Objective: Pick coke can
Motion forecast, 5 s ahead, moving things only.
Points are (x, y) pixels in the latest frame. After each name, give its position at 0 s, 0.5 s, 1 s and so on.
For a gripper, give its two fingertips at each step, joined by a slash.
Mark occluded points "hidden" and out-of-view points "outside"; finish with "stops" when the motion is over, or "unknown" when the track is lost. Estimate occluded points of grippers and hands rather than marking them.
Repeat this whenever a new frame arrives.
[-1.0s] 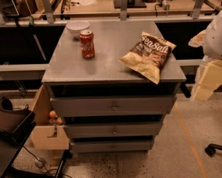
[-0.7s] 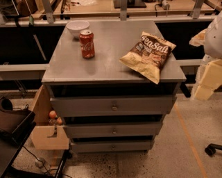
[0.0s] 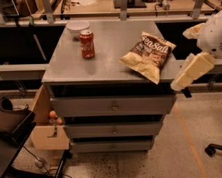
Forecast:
robot gripper with yellow fingers: (174, 87)/(184, 34) (145, 61)/(163, 18) (129, 50)/(151, 13) (121, 47)/(143, 13) (111, 48)/(133, 18) (101, 50)/(120, 25) (93, 50)/(112, 29) (85, 47)/(104, 27) (78, 44)/(95, 27) (78, 41)/(87, 30) (77, 40)/(85, 31)

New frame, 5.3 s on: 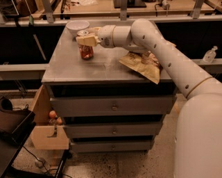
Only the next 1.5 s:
red coke can: (85, 45) (87, 39) (90, 29) (94, 21)
robot gripper with yellow fingers: (77, 40)/(84, 31) (79, 34)/(85, 25) (84, 24)/(90, 15) (88, 16)/(95, 7)

